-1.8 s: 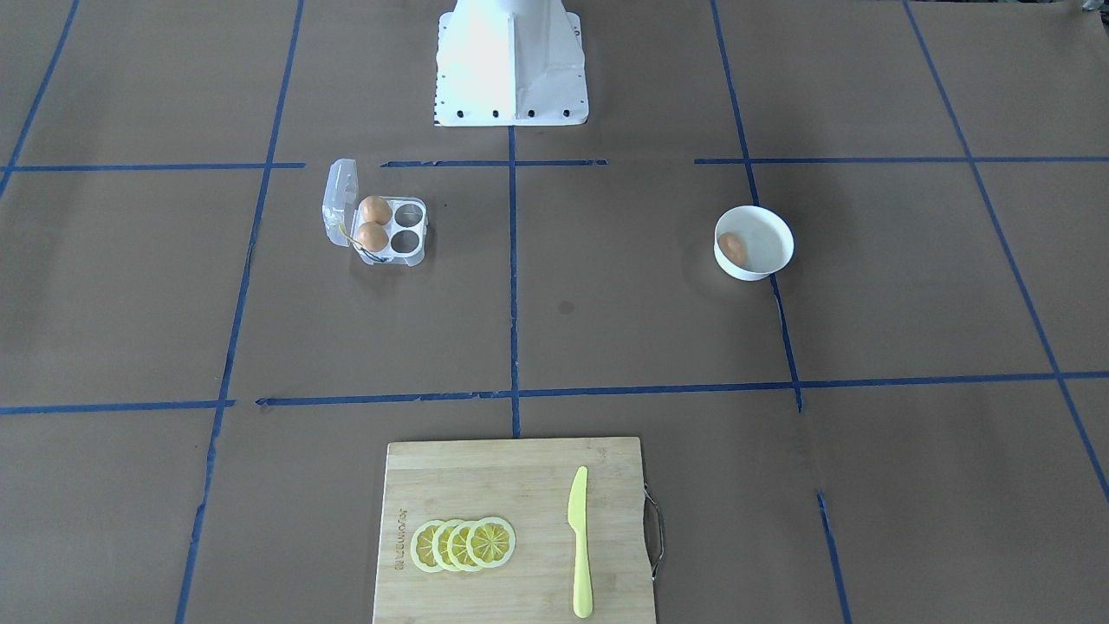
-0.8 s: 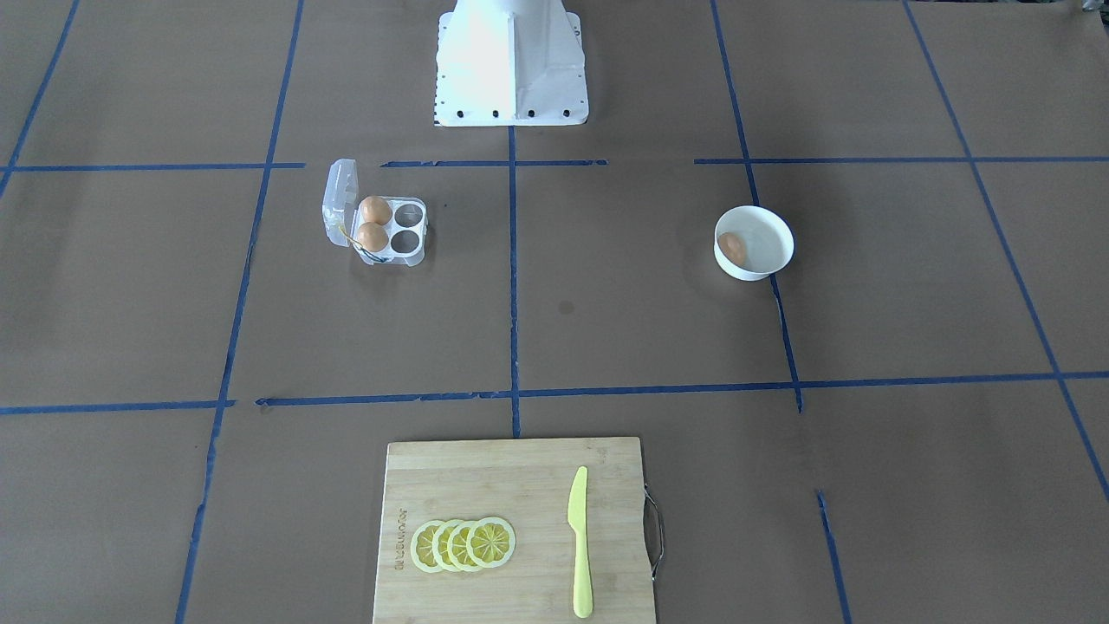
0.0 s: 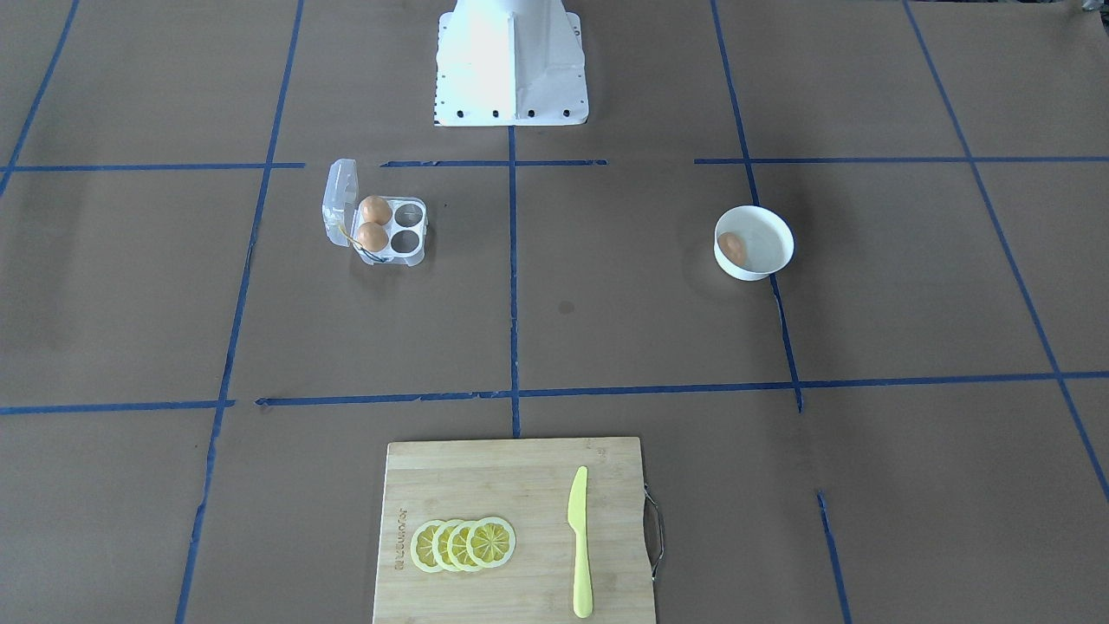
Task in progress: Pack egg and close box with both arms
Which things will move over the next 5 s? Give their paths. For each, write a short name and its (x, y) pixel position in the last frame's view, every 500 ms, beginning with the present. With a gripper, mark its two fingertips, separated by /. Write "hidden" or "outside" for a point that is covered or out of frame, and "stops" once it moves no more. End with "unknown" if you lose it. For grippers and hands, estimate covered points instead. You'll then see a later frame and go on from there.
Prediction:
robot's left gripper: outside outside outside/(1057, 227) (1012, 241)/(955, 216) (892, 232)/(852, 224) (802, 244)/(769, 245) (771, 250)/(738, 253) (760, 245)/(727, 248) stops

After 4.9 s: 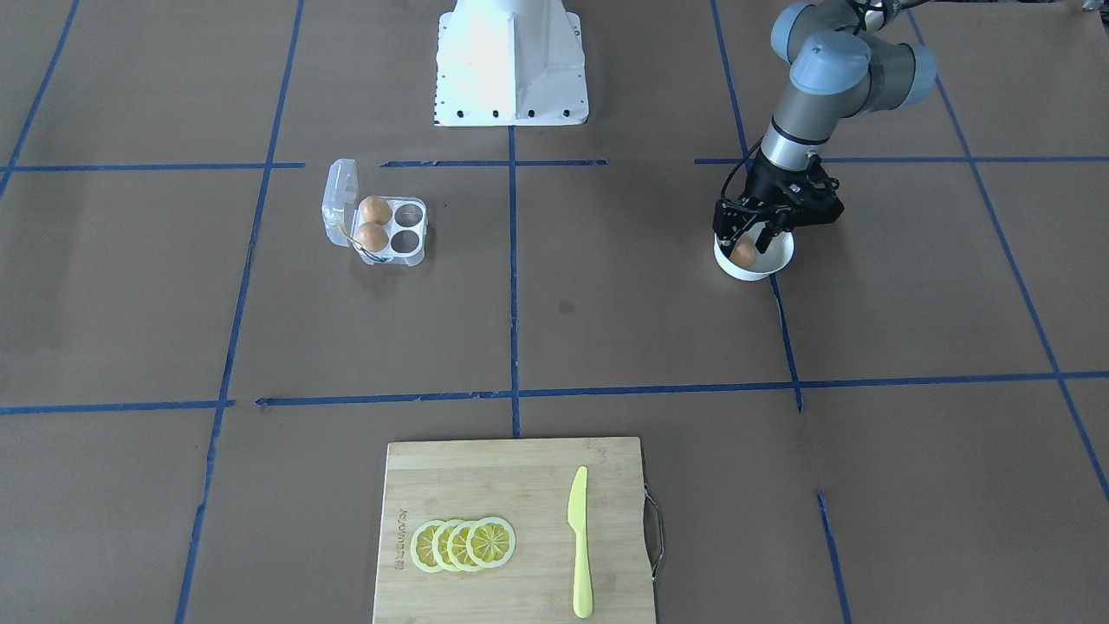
brown egg: (743, 253) (747, 246) (743, 238) (669, 224) (595, 210) (530, 199) (478, 194) (426, 189) (396, 188) (399, 193) (401, 199)
robot's left gripper: (758, 251)/(725, 254) (754, 254)/(729, 256) (763, 241)/(736, 241) (746, 237)/(716, 227) (621, 236)/(596, 212) (518, 218)/(500, 194) (440, 214)/(427, 191) (408, 207)/(397, 184) (395, 201)/(385, 179) (396, 205)/(386, 182) (403, 213)/(393, 191)

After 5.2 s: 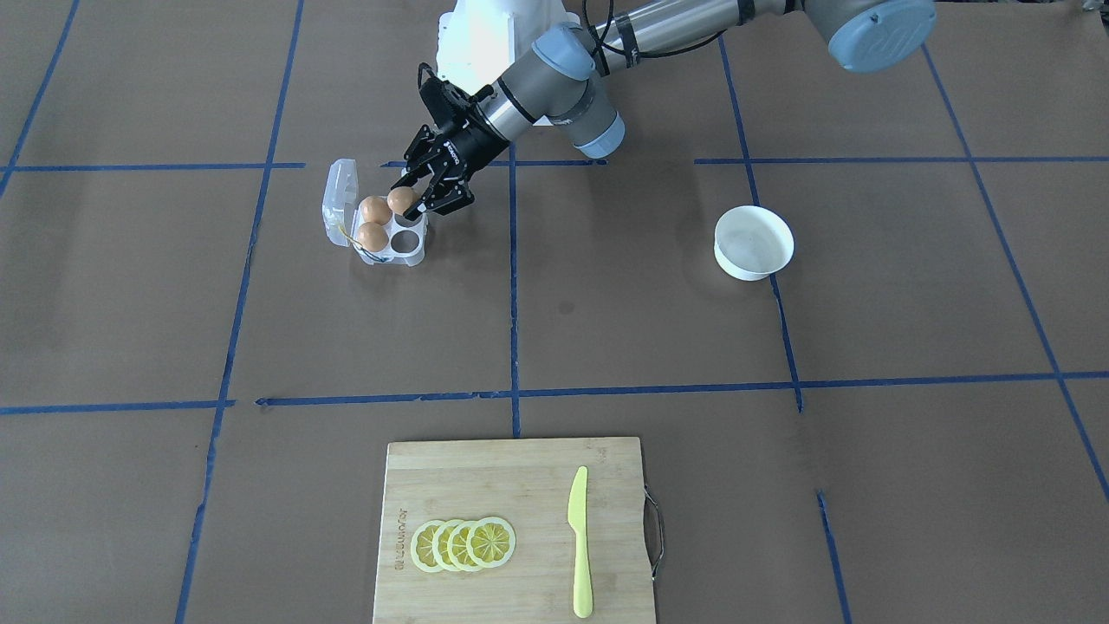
robot's left gripper: (405, 216)/(395, 194) (403, 217)/(392, 195) (407, 221)/(387, 181) (411, 228)/(387, 183) (449, 255)/(421, 207) (611, 297)/(567, 248) (879, 332)/(804, 296) outside/(1078, 301) outside outside outside
robot's right gripper: outside outside outside outside outside outside outside outside outside outside (25, 274)/(24, 274)

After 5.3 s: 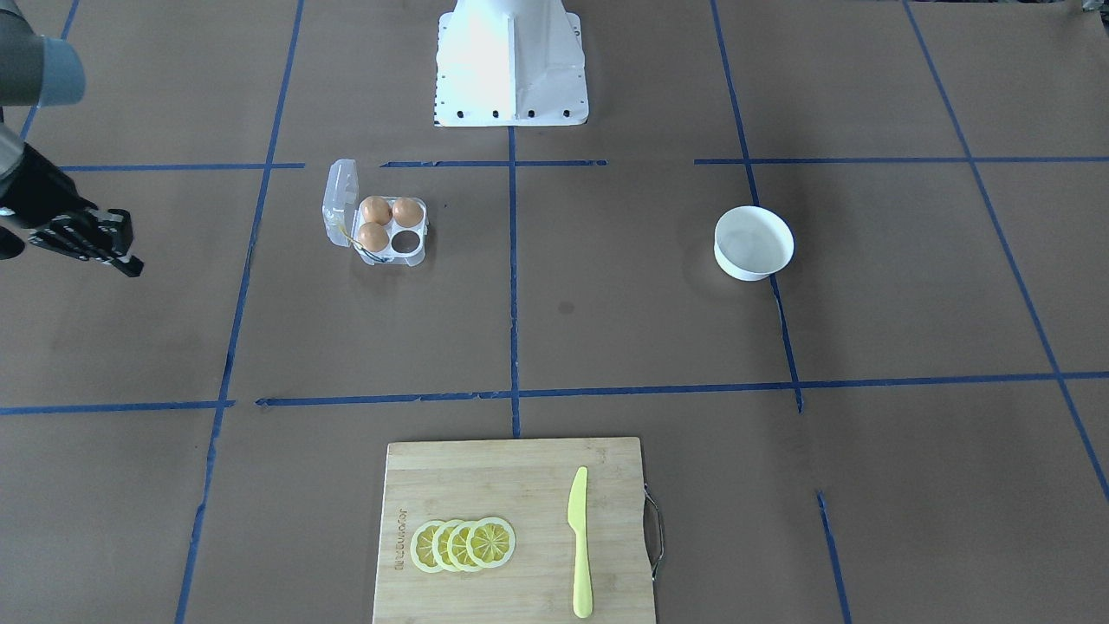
robot's right gripper: (144, 270)/(144, 270) (300, 239)/(300, 239) (350, 225)/(350, 225) (345, 230)/(344, 230) (254, 258)/(219, 265) (71, 278)/outside outside outside outside stops

